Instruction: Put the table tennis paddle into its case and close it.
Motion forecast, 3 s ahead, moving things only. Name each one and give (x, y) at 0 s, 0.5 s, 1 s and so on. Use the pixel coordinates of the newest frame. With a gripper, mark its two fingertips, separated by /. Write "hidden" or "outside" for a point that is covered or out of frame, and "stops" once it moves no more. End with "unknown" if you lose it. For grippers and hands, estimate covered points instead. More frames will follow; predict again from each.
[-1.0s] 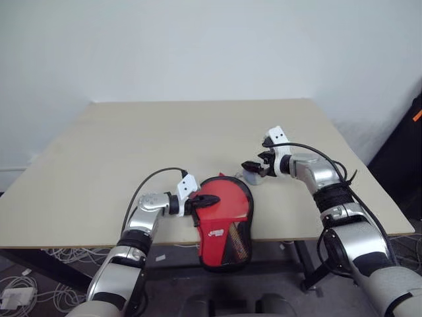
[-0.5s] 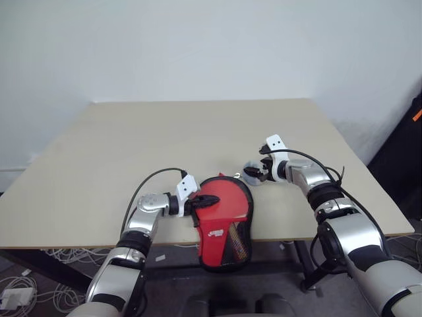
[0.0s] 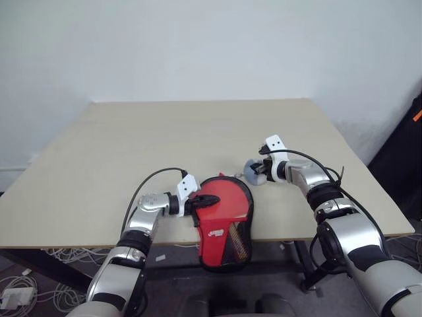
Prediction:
fluffy blue zipper charm: (255, 172) (256, 172) (273, 176) (283, 197) (283, 225) (288, 255) (289, 270)
right gripper: (255, 170)/(251, 166) (255, 171)/(251, 165) (274, 178)/(267, 171) (277, 194)/(283, 190) (275, 223)/(285, 214) (279, 256)/(287, 242) (282, 276)/(286, 259)

